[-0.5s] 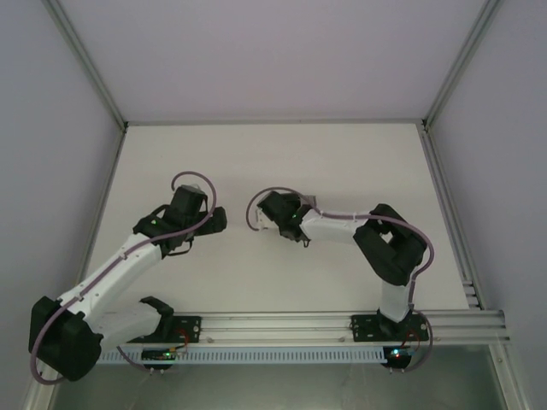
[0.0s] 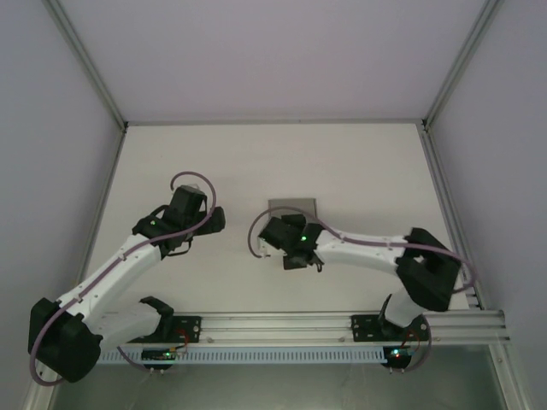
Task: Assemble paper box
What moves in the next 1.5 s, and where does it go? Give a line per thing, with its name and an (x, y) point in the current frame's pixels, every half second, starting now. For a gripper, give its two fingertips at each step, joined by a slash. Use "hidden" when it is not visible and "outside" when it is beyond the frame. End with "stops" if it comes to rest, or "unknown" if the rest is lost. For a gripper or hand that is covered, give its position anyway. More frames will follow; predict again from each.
robot's left gripper: (187, 218)/(218, 213) (156, 206)/(187, 195) (145, 214)/(175, 207) (147, 196)/(177, 190)
robot's right gripper: (290, 252)/(289, 221) (356, 187)/(390, 184) (362, 203)/(391, 204) (361, 190)/(389, 191)

